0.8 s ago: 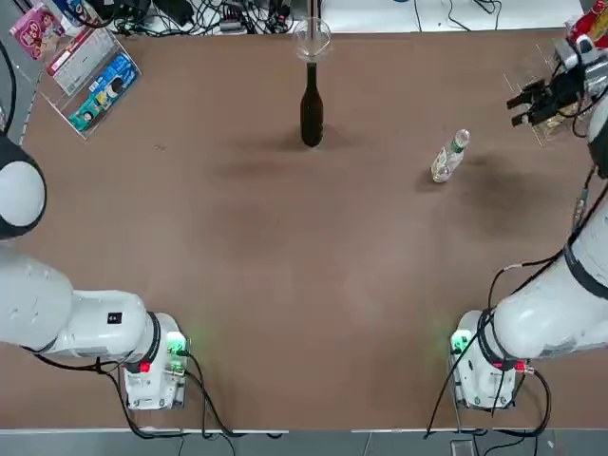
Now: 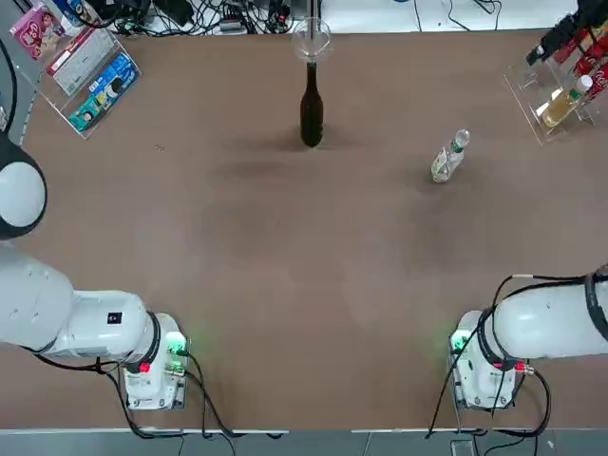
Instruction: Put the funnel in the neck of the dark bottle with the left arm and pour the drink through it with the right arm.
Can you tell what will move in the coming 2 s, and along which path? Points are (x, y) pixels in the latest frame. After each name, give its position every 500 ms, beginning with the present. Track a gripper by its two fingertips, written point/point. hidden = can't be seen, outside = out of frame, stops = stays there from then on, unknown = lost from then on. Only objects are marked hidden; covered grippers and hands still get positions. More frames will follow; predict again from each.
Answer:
right gripper: (529, 61)/(543, 61) (521, 44)/(550, 47) (538, 25)/(573, 29) stops

